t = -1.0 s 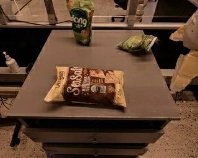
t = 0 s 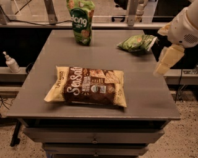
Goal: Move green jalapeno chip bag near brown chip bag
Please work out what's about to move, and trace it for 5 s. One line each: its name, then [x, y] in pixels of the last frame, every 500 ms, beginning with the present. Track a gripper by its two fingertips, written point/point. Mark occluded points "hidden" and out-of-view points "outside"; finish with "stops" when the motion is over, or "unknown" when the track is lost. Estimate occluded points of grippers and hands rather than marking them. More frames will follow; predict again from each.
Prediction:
green jalapeno chip bag: [138, 43] [138, 43] [138, 43] [137, 42] [136, 39] [140, 42] [141, 44] [140, 47] [137, 57] [138, 73] [138, 79]
robot gripper: [157, 75]/[158, 32] [147, 66]/[153, 29] [141, 59]/[150, 26] [138, 50]/[143, 29] [137, 43]/[138, 36] [139, 46]/[141, 40] [139, 44]/[140, 40] [138, 45]/[137, 42] [136, 54]/[134, 50] [136, 76]/[134, 73] [136, 90]/[131, 79]

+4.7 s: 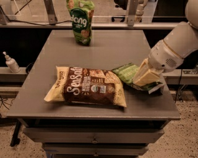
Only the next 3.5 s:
green jalapeno chip bag: [138, 78] [138, 80] [137, 82] stops
robot gripper: [136, 84]/[134, 80] [136, 93]/[129, 78] [136, 102]/[124, 77] [138, 105]/[124, 71] [147, 95]/[130, 56] [166, 83]/[150, 43] [181, 73]/[168, 33] [187, 67]/[177, 28]

